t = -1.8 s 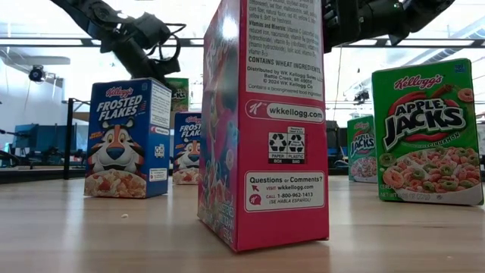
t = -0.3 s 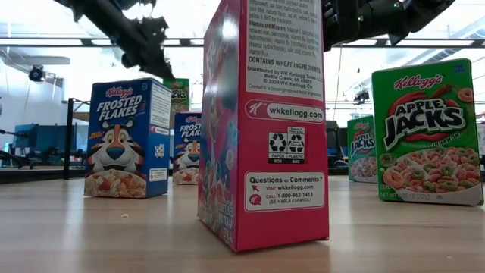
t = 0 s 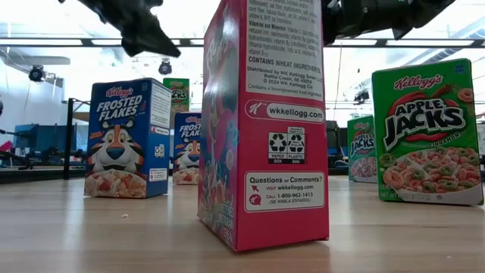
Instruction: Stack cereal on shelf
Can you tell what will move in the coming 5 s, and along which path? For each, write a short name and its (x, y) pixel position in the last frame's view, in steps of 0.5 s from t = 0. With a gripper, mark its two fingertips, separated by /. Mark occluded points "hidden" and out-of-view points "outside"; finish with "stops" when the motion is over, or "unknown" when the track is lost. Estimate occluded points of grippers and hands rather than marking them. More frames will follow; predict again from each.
blue Frosted Flakes box: (127, 138) (127, 138) (127, 138) (127, 138) (127, 138) (127, 138) (124, 137) (156, 66) (190, 65) (217, 66) (217, 75)
robot's left gripper: (179, 55)/(179, 54) (167, 31)/(167, 31) (148, 37)/(144, 31) (146, 83)/(125, 71) (141, 96)/(123, 89) (137, 109)/(117, 105) (134, 108)/(119, 105) (163, 43)/(148, 35) (202, 21)/(196, 17) (207, 52)/(205, 51) (209, 60)/(208, 58)
robot's right gripper: (278, 30)/(278, 30) (292, 25)/(292, 25) (297, 18)/(297, 18) (298, 21)/(298, 21) (298, 21)/(298, 21) (298, 21)/(298, 21) (298, 21)/(298, 21) (299, 25)/(299, 25) (302, 31)/(302, 31) (304, 37)/(304, 37) (304, 37)/(304, 37)

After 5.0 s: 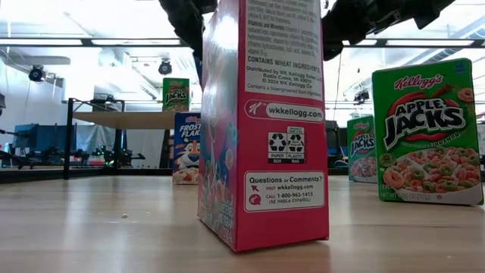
blue Frosted Flakes box: (217, 75) (217, 83) (218, 86) (218, 89) (219, 91) (219, 91) (219, 91) hidden hidden hidden hidden
robot's left gripper: (210, 61)/(208, 59) (210, 71)/(209, 71) (212, 72)/(211, 72) (213, 74)/(212, 75) (214, 60)/(213, 61) (193, 53)/(191, 53) (190, 66)/(190, 67) (199, 81)/(199, 81) (196, 79)/(196, 79) (180, 61)/(180, 61) (157, 33)/(157, 33)
robot's right gripper: (304, 37)/(304, 37) (304, 37)/(304, 37) (304, 37)/(304, 37) (304, 37)/(304, 37) (304, 37)/(304, 37) (304, 37)/(304, 37) (304, 37)/(304, 37) (304, 37)/(304, 37) (304, 37)/(304, 37) (302, 32)/(302, 32) (294, 7)/(294, 7)

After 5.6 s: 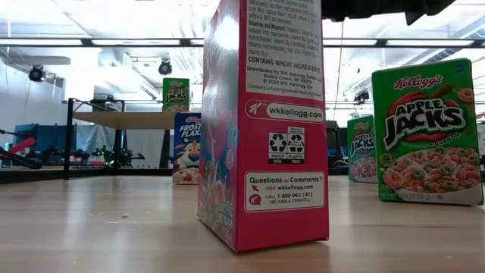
pink Froot Loops box: hidden hidden hidden hidden hidden hidden (36, 81) (123, 51) (156, 49) (141, 68) (132, 82)
robot's left gripper: outside outside outside outside outside outside (17, 36)/(37, 28) (116, 28)/(124, 23) (152, 31)/(153, 30) (142, 53)/(141, 53) (138, 66)/(138, 65)
robot's right gripper: (289, 0)/(289, 0) (289, 3)/(289, 3) (289, 4)/(289, 4) (289, 4)/(289, 4) (289, 4)/(289, 4) (289, 4)/(289, 4) (289, 4)/(289, 4) (290, 8)/(290, 8) (290, 11)/(290, 11) (292, 16)/(292, 16) (292, 20)/(292, 20)

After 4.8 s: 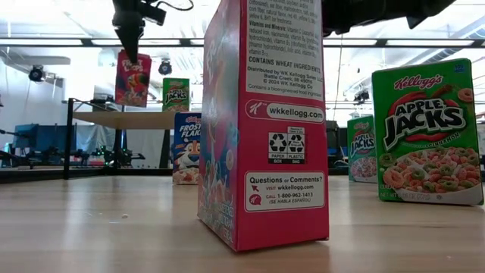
pink Froot Loops box: (133, 79) (132, 86) (132, 92) stops
robot's left gripper: (134, 62)/(134, 63) (133, 74)/(134, 73) (131, 83)/(132, 83) (133, 69)/(135, 69) (138, 48)/(143, 44) (114, 78)/(116, 78) (122, 77)/(123, 78) (121, 78)/(122, 79) (125, 80)/(126, 80) (122, 91)/(123, 92) (127, 94)/(128, 95)

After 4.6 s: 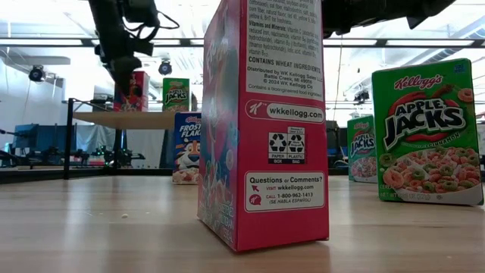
robot's left gripper: (125, 93)/(126, 94) (129, 93)/(130, 95) (130, 93)/(131, 94) (127, 100)/(128, 101) (131, 98)/(132, 100) (128, 100)/(129, 101) (127, 96)/(128, 97) (126, 80)/(128, 80) (127, 95)/(130, 95) (133, 108)/(136, 108) (135, 109)/(138, 109)

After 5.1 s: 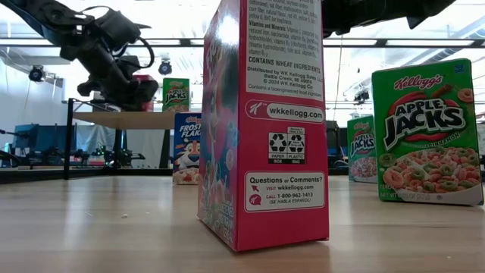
robot's left gripper: (137, 110)/(140, 111) (136, 115)/(139, 116) (138, 113)/(141, 114) (140, 111)/(143, 111) (163, 65)/(165, 63) (146, 3)/(145, 0) outside outside stops
robot's right gripper: (292, 20)/(292, 20) (292, 20)/(292, 20) (292, 20)/(292, 20) (292, 20)/(292, 20) (293, 21)/(293, 21) (292, 32)/(292, 32) (310, 56)/(310, 56) (351, 73)/(351, 74) (363, 98)/(378, 101) (358, 116)/(373, 118) (361, 117)/(370, 118)

